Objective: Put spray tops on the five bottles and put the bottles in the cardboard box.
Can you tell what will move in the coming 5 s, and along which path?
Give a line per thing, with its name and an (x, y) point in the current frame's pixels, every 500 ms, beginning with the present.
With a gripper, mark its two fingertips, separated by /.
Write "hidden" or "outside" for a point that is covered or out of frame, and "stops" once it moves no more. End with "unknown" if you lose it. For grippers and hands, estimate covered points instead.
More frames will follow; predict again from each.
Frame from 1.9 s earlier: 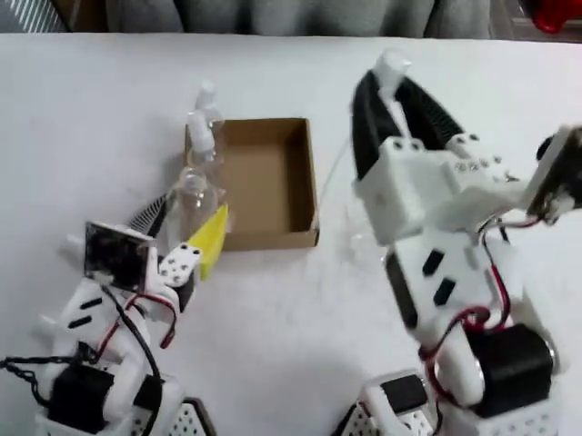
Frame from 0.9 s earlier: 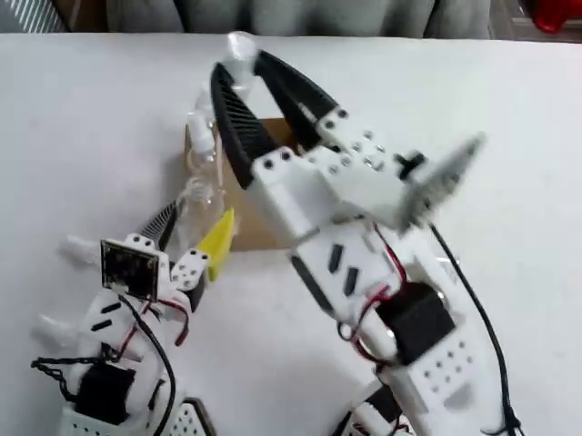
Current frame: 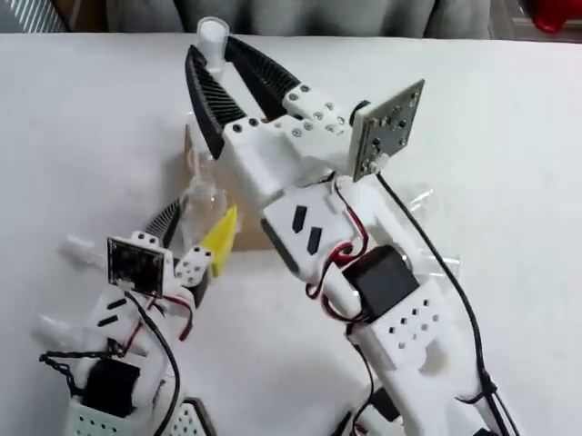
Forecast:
white spray top: (213, 56) (212, 100) (204, 136) (203, 154) (205, 164) (204, 165) hidden (209, 167) (201, 158) (187, 144) (173, 129)
clear plastic bottle: (202, 213) (202, 214) (201, 215) (201, 215) (202, 215) (203, 215) (202, 216) (205, 217) (202, 209) (194, 196) (186, 183)
left gripper: (181, 197)/(236, 205) (183, 197)/(236, 207) (183, 197)/(236, 207) (183, 197)/(236, 207) (183, 197)/(236, 205) (184, 196)/(236, 205) (184, 196)/(236, 206) (185, 196)/(238, 205) (181, 190)/(233, 196) (173, 179)/(223, 182) (165, 168)/(213, 167)
right gripper: (192, 45)/(227, 35) (195, 91)/(225, 83) (185, 127)/(213, 117) (194, 145)/(232, 125) (219, 142)/(252, 123) (210, 117)/(222, 113) (190, 127)/(200, 125) (214, 117)/(224, 114) (225, 136)/(235, 131) (210, 191)/(220, 184) (195, 246)/(205, 237)

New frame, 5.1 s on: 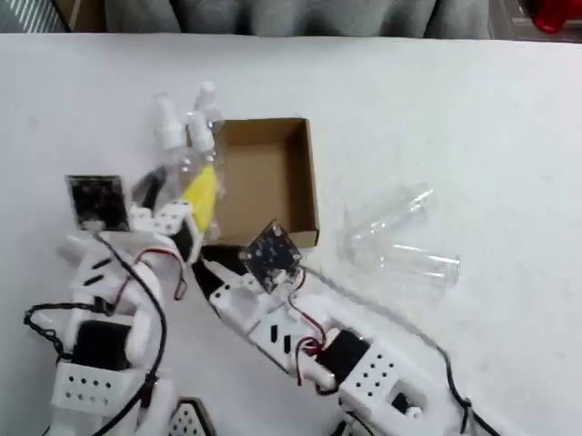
white spray top: (170, 126) (171, 129) (184, 149) (172, 173) (170, 152) (177, 150) (180, 157) (185, 154) (190, 152) stops
clear plastic bottle: (185, 181) (187, 184) (196, 199) (191, 212) (185, 195) (187, 193) (190, 197) (194, 196) (198, 193) stops
left gripper: (164, 166)/(211, 164) (167, 169)/(215, 168) (176, 181)/(226, 185) (168, 189)/(224, 189) (164, 171)/(217, 171) (168, 170)/(217, 171) (171, 176)/(220, 177) (175, 177)/(223, 179) (179, 176)/(225, 179) stops
right gripper: (192, 257)/(202, 247) (188, 255)/(199, 243) (189, 259)/(203, 245) (202, 259)/(215, 244) (214, 267)/(224, 258) (219, 270)/(228, 263) stops

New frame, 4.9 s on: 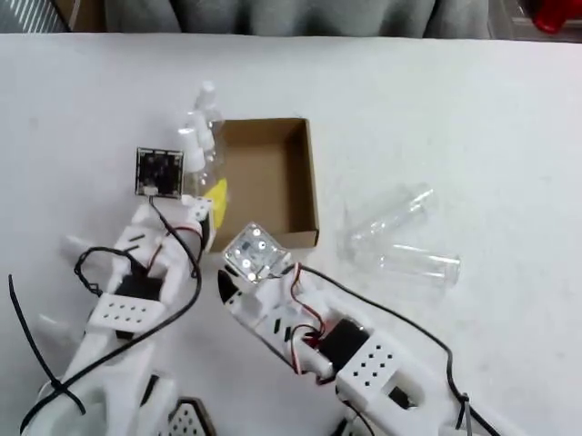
white spray top: (192, 152) (192, 158) (195, 163) (201, 171) (205, 180) (201, 182) stops
clear plastic bottle: (199, 192) (200, 197) (203, 201) (206, 205) (207, 210) stops
left gripper: (180, 175)/(226, 178) (181, 182)/(226, 185) (183, 187)/(228, 191) (184, 189)/(239, 196) (182, 189)/(248, 200) (178, 189)/(244, 200) (174, 200)/(241, 213) (145, 220)/(215, 229) (103, 245)/(172, 244) (96, 263)/(161, 263) (108, 263)/(170, 269)
right gripper: (219, 270)/(228, 263) (219, 270)/(228, 263) (219, 270)/(228, 263) (219, 270)/(228, 263) (219, 270)/(228, 263) (219, 270)/(228, 263) (219, 270)/(228, 263) (223, 273)/(232, 266) (266, 265)/(276, 257) (356, 240)/(371, 230) (399, 254)/(408, 229)

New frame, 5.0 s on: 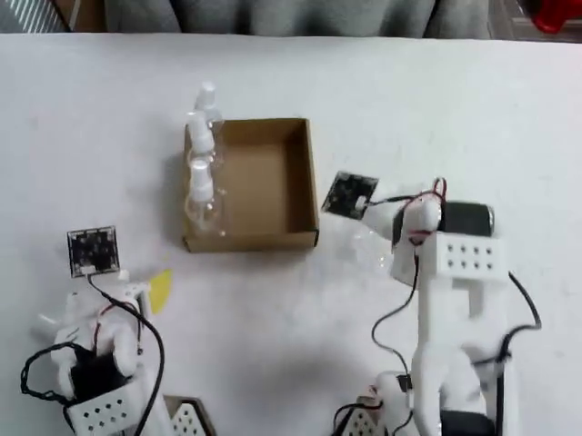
right gripper: (399, 254)/(408, 229) (406, 271)/(409, 231) (406, 280)/(409, 235) (406, 287)/(408, 239) (405, 286)/(406, 245) (467, 282)/(491, 256) (507, 294)/(539, 273) (518, 303)/(548, 280) (523, 307)/(550, 282) (524, 308)/(548, 281) (519, 304)/(543, 277)

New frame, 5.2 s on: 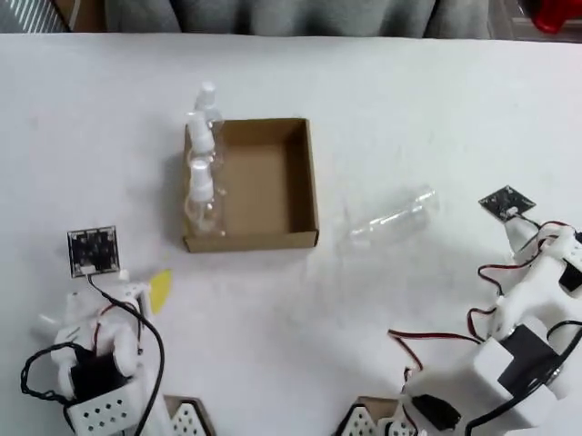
clear plastic bottle: hidden (531, 298) (534, 308) (531, 307) (528, 305) (526, 303) (526, 303) (527, 305) (528, 307) hidden (472, 227)
white spray top: (64, 332) (64, 332) (64, 332) hidden hidden hidden hidden hidden hidden hidden (16, 191)
left gripper: (108, 263)/(170, 269) (108, 263)/(170, 269) (104, 264)/(166, 268) (77, 271)/(138, 265) (60, 303)/(109, 282) (47, 321)/(88, 292) (55, 345)/(90, 322) (54, 341)/(80, 323) (54, 337)/(69, 323) (40, 299)/(59, 288) (50, 252)/(73, 239)
right gripper: (517, 302)/(542, 276) (512, 304)/(547, 284) (509, 306)/(556, 302) (505, 306)/(552, 301) (503, 304)/(550, 300) (500, 302)/(547, 298) (500, 302)/(547, 298) (502, 303)/(549, 302) (504, 304)/(551, 305) (517, 268)/(566, 266) (448, 243)/(502, 239)

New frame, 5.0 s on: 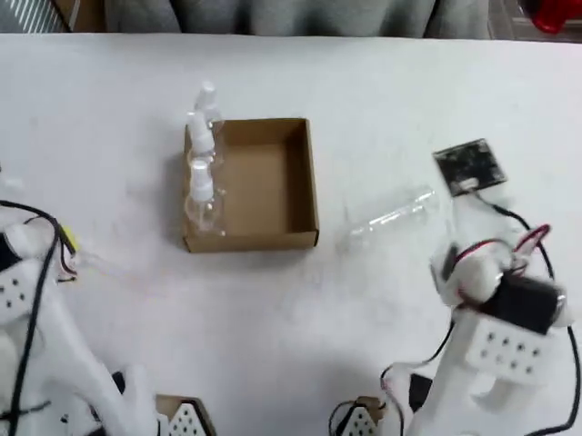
clear plastic bottle: (472, 227) (380, 195) (328, 196) (259, 233) (239, 251) (237, 258) stops
white spray top: (16, 191) (43, 205) (47, 187) (20, 133) hidden (107, 98) (125, 118) (139, 132) (169, 158) (198, 183) (211, 200)
left gripper: (50, 252)/(73, 239) (62, 235)/(87, 229) (46, 188)/(73, 182) (9, 120)/(35, 105) (0, 50)/(9, 36) (56, 74)/(85, 58) (100, 113)/(141, 94) (115, 125)/(153, 107) (148, 148)/(183, 136) (181, 179)/(217, 171) (197, 198)/(232, 193)
right gripper: (448, 243)/(502, 239) (349, 199)/(403, 173) (298, 203)/(351, 176) (234, 249)/(282, 213) (217, 270)/(259, 233) (216, 277)/(256, 242) stops

